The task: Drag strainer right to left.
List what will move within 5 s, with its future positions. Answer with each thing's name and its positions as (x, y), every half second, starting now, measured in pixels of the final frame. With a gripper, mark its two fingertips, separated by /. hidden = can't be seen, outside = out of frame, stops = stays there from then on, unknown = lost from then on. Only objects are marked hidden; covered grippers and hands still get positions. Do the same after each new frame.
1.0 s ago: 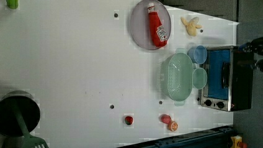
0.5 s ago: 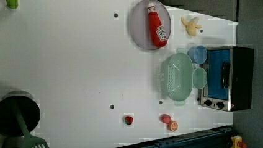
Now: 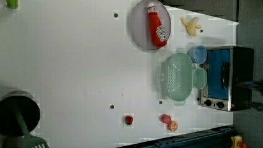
green oval strainer: (177, 77) (177, 77) (177, 77) (177, 77) (176, 76) (172, 74) (160, 79) (148, 82) (142, 81) (133, 78) (120, 78)
black robot gripper: (236, 85)/(243, 103) (185, 87)/(193, 104) (181, 67)/(184, 83) (168, 71)/(168, 88) (167, 71)/(166, 89) (163, 69)/(162, 88) (150, 74)/(150, 93) (137, 75)/(137, 96) (129, 72)/(128, 94) (118, 68)/(117, 91) (105, 68)/(104, 92)

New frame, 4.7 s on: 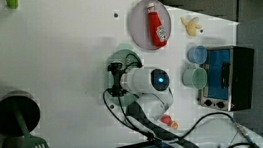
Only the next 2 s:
green oval strainer: (124, 78) (117, 79) (111, 80) stops
black robot gripper: (109, 68)/(108, 91) (102, 68)/(101, 92) (98, 69)/(98, 93) (136, 73)/(141, 97) (161, 75)/(171, 100)

